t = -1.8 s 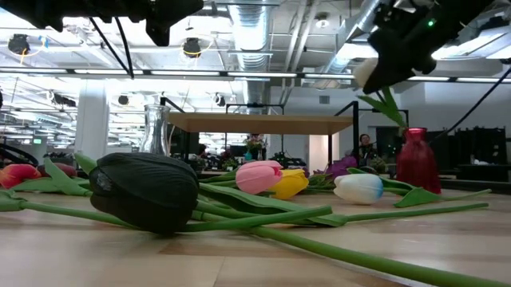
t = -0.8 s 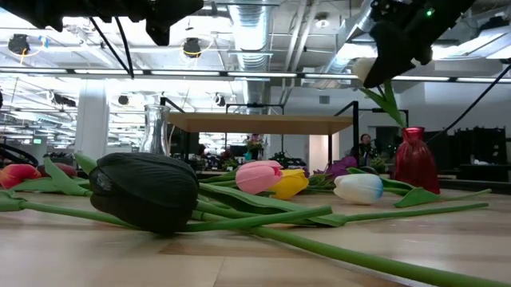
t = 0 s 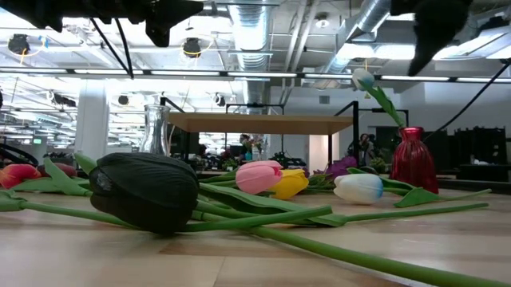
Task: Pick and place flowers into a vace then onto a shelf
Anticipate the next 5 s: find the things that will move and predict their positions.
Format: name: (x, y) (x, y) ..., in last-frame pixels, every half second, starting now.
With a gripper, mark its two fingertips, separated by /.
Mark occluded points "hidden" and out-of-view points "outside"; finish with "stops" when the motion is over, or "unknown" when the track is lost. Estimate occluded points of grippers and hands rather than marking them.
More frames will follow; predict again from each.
white and blue tulip: (391, 191) (391, 191) (391, 191) (391, 191) (378, 121) (360, 71) (341, 45) (322, 20) (313, 12) stops
robot's left gripper: (204, 4)/outside (204, 5)/outside (204, 5)/outside (203, 5)/outside (203, 12)/outside outside outside outside outside outside outside
robot's right gripper: (410, 76)/(411, 76) (440, 76)/(434, 81) (407, 144)/(398, 141) (416, 205)/(405, 195) (394, 139)/(393, 139) outside outside outside outside outside (297, 3)/(297, 5)

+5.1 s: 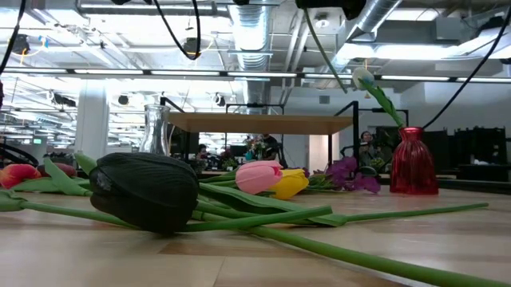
white and blue tulip: (382, 102) (382, 102) (382, 102) (382, 102) (382, 102) (388, 101) (393, 100) (393, 98) (390, 92) (387, 86) (386, 84)
white and blue tulip: (310, 14) (317, 11) (380, 6) (405, 30) (407, 47) (409, 63) (413, 80) (416, 92) (415, 87) (407, 86) (402, 86)
red glass vase: (414, 163) (414, 163) (414, 163) (414, 163) (414, 163) (420, 163) (427, 163) (426, 163) (419, 163) (413, 163) (411, 163)
robot's right gripper: (297, 6)/(297, 7) outside outside (404, 40)/(404, 40) (402, 65)/(402, 65) (399, 80)/(399, 80) (412, 103)/(413, 103) (414, 123)/(416, 124) (411, 124)/(416, 127) (405, 111)/(411, 114) (442, 118)/(442, 122)

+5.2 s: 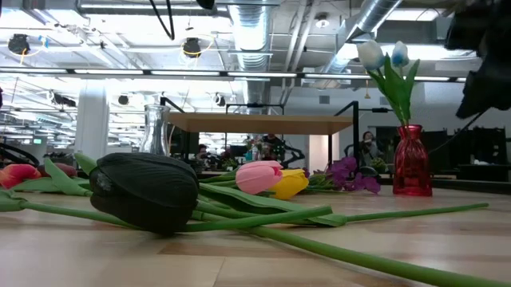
purple flower bunch: (329, 177) (329, 177) (329, 177) (329, 177) (329, 177) (329, 177) (329, 177) (330, 177) (332, 177) (334, 178) (314, 130)
yellow tulip: (255, 187) (255, 187) (255, 187) (255, 187) (255, 187) (255, 187) (255, 187) (255, 186) (255, 186) (254, 186) (200, 144)
robot's right gripper: (465, 104)/(459, 116) (451, 77)/(437, 92) (412, 66)/(398, 79) (360, 21)/(352, 35) (305, 50)/(306, 59) (279, 65)/(280, 71) (311, 116)/(306, 114) (316, 164)/(309, 158) (311, 192)/(305, 185) (306, 179)/(305, 178) (285, 122)/(285, 122)

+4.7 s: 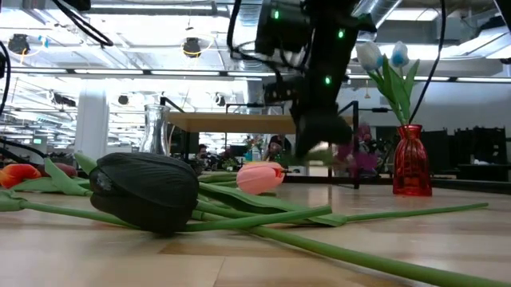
purple flower bunch: (327, 156) (305, 112) (291, 75) (277, 86) (283, 73) (284, 79) (283, 85) (284, 85) (285, 86) (285, 88) (283, 90)
yellow tulip: (228, 177) (182, 123) (160, 94) (171, 161) (172, 183) stops
pink tulip: (234, 182) (234, 184) (240, 182) (246, 186) stops
robot's left gripper: outside outside outside outside outside (195, 22)/(192, 4) (211, 23)/(210, 7) (221, 31)/(219, 14) (190, 37)/(182, 23) outside outside
robot's right gripper: (298, 154)/(298, 154) (278, 104)/(278, 104) (269, 62)/(269, 62) (272, 46)/(272, 46) (271, 43)/(271, 43) (271, 40)/(271, 40) (271, 40)/(271, 40) (270, 40)/(270, 40) (272, 47)/(272, 47) stops

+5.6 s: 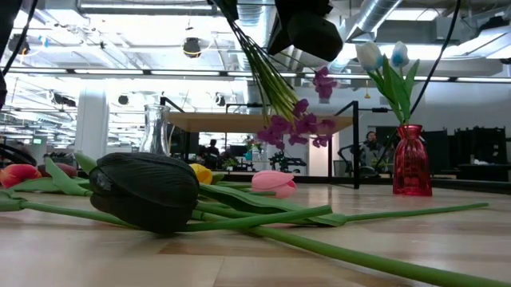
robot's left gripper: (235, 20)/(233, 6) (226, 20)/(222, 2) (220, 53)/(215, 39) (214, 52)/(211, 48) (213, 53)/(213, 53) (208, 38)/(208, 38) outside outside outside outside outside
robot's right gripper: (271, 51)/(271, 51) (272, 52)/(272, 52) (272, 51)/(272, 51) (272, 51)/(272, 51) (272, 51)/(272, 50) (282, 36)/(278, 14) outside outside outside outside outside

